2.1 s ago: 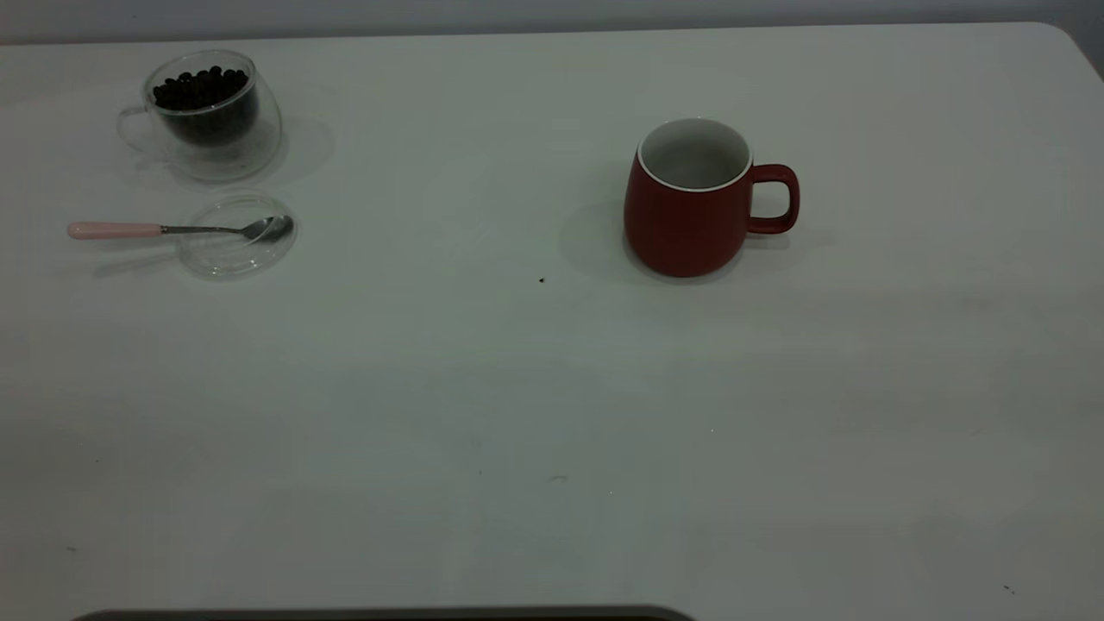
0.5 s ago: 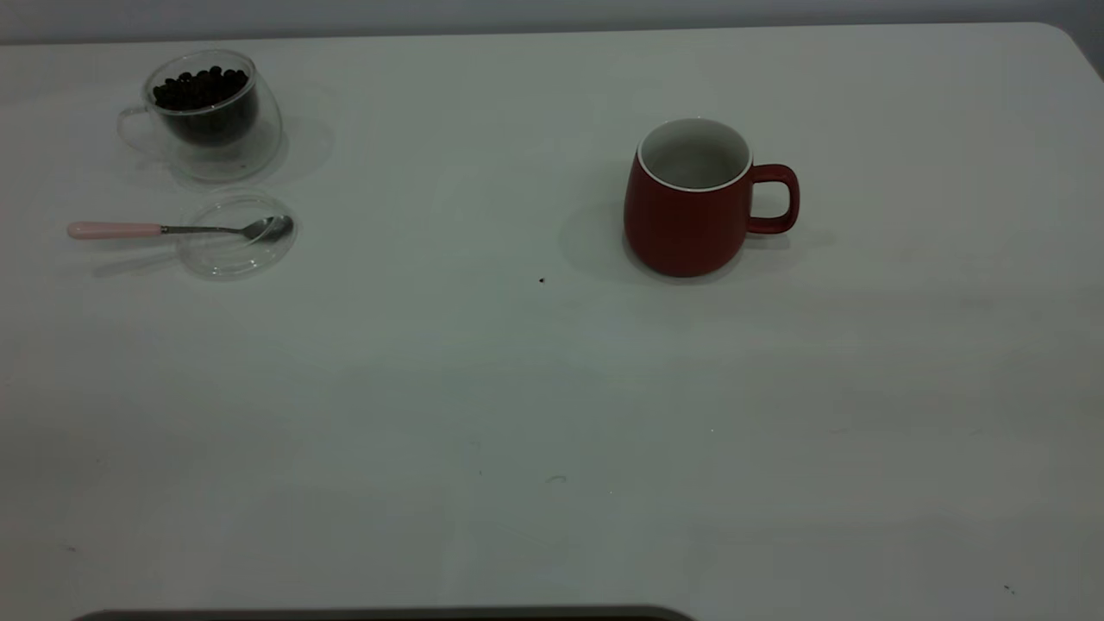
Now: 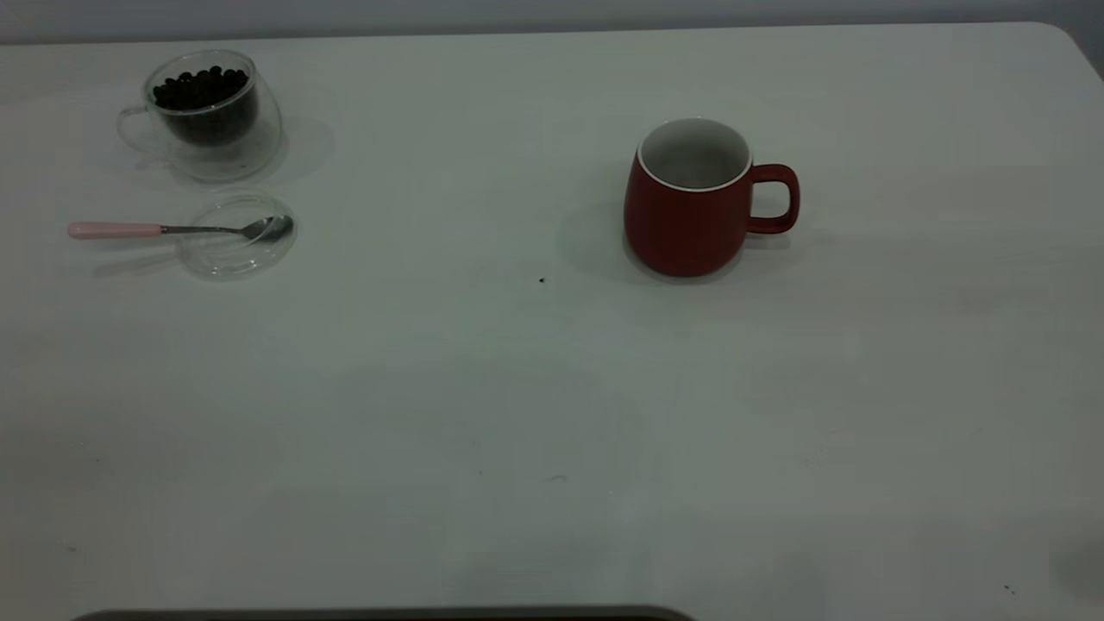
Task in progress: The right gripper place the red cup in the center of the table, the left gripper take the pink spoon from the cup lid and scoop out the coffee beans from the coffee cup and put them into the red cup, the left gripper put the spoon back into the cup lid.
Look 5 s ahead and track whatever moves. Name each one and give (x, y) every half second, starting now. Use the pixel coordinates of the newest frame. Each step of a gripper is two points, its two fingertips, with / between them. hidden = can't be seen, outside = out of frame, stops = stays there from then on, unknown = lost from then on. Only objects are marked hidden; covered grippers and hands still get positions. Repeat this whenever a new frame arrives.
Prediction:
red cup: (700, 197) (700, 197) (700, 197) (678, 197) (626, 197) (574, 197) (528, 201) (495, 204) stops
right gripper: outside outside (991, 148)/(1014, 164) (837, 200)/(856, 211) (724, 206)/(740, 219) (616, 212)/(628, 228) outside outside outside outside outside

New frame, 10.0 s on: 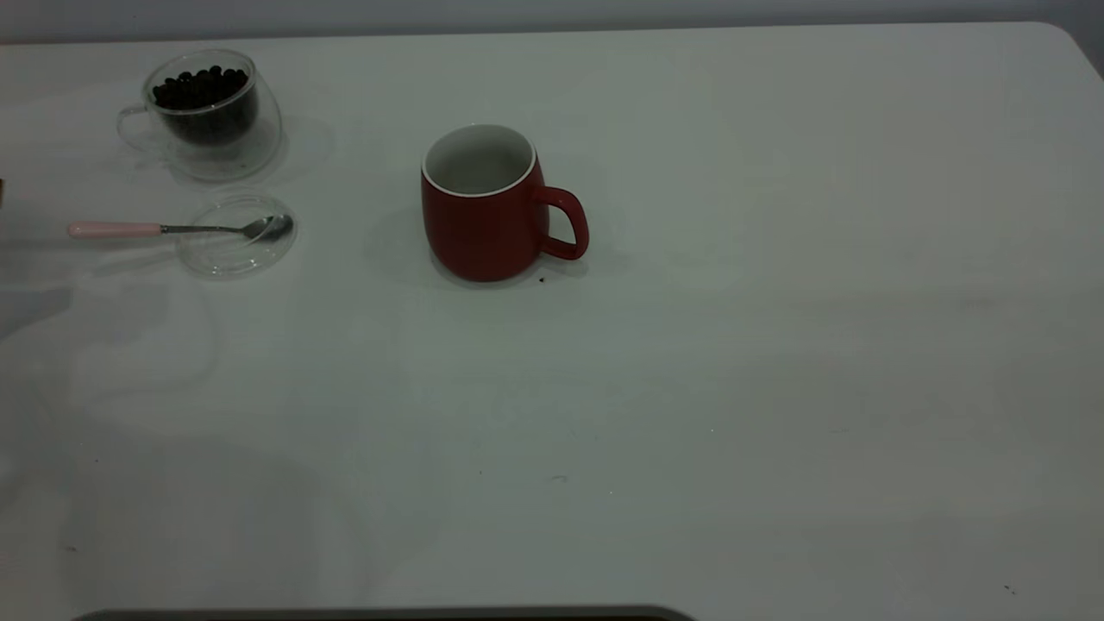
pink-handled spoon: (181, 229) (181, 229) (183, 229) (197, 224) (166, 190) (120, 131) (61, 24) (56, 34) (116, 75) (123, 96) (122, 102)
left gripper: outside (82, 203)/(69, 255) (112, 186)/(101, 238) (130, 199)/(123, 235) (83, 166)/(77, 191) (36, 129)/(29, 150) outside outside (58, 68)/(50, 86) (74, 91)/(65, 110) (74, 94)/(66, 115)

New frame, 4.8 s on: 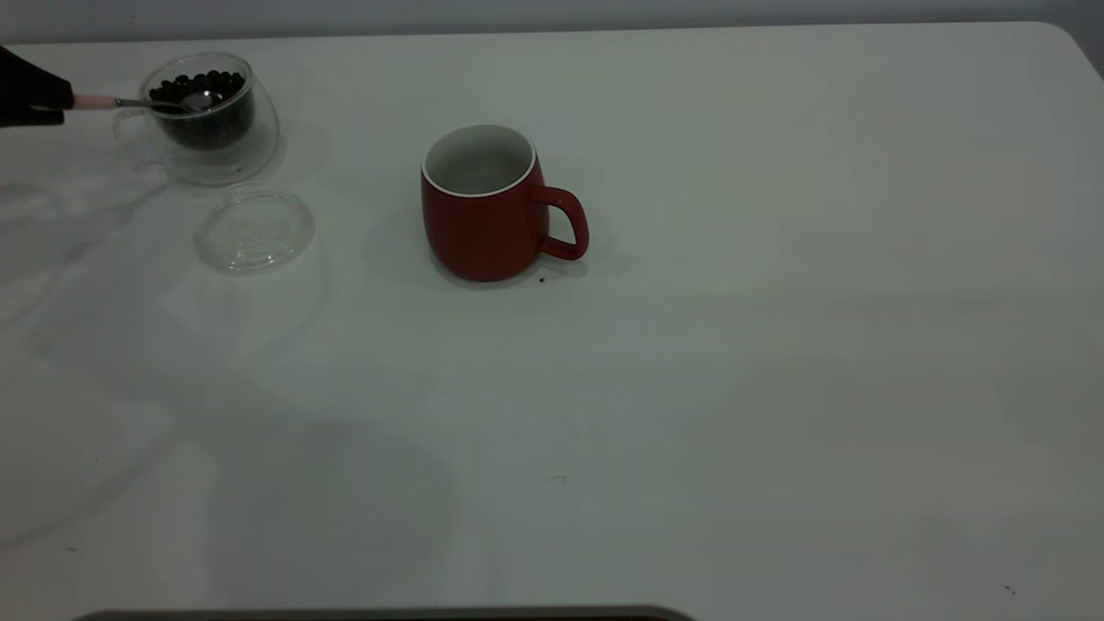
pink-handled spoon: (121, 102) (125, 102) (99, 95) (107, 84) (109, 74) (135, 72) (224, 83) (326, 105) (371, 126) (386, 127) (351, 89)
spoonful of coffee beans: (204, 97) (206, 98) (193, 93) (202, 75) (203, 58) (230, 55) (319, 72) (421, 103) (462, 130) (483, 136) hidden
left gripper: (72, 95)/(64, 116) (76, 92)/(69, 114) (45, 86)/(40, 110) (44, 81)/(44, 106) (38, 75)/(41, 101) (61, 72)/(65, 99) (150, 78)/(151, 105) (248, 92)/(246, 119) (290, 109)/(284, 137) (302, 111)/(297, 135) (263, 74)/(257, 98)

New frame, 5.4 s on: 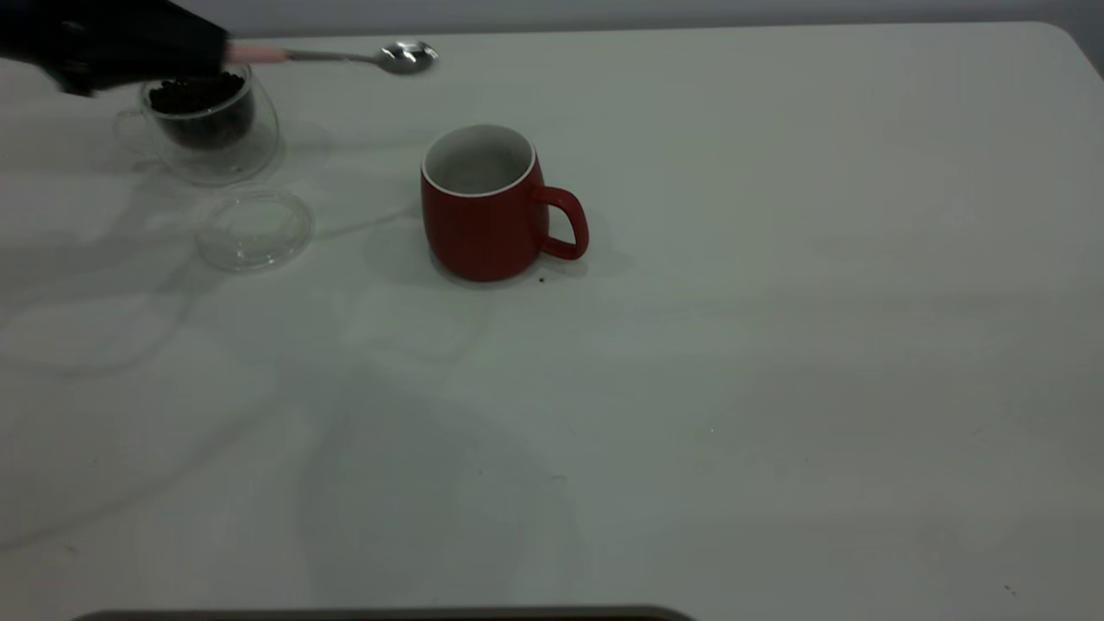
pink-handled spoon: (321, 55) (130, 93) (141, 193) (168, 208) (190, 224) (202, 232) (211, 229) (219, 227) stops
clear glass lid: (254, 231) (254, 231) (254, 231) (254, 231) (254, 231) (257, 230) (264, 227) (272, 224) stops
left gripper: (228, 41)/(223, 66) (25, 89)/(27, 118) (55, 193)/(55, 221) (94, 208)/(92, 234) (124, 225)/(121, 249) (139, 232)/(134, 260) (150, 227)/(141, 260) (160, 221)/(148, 259) (114, 179)/(98, 219) (57, 37)/(25, 64) outside

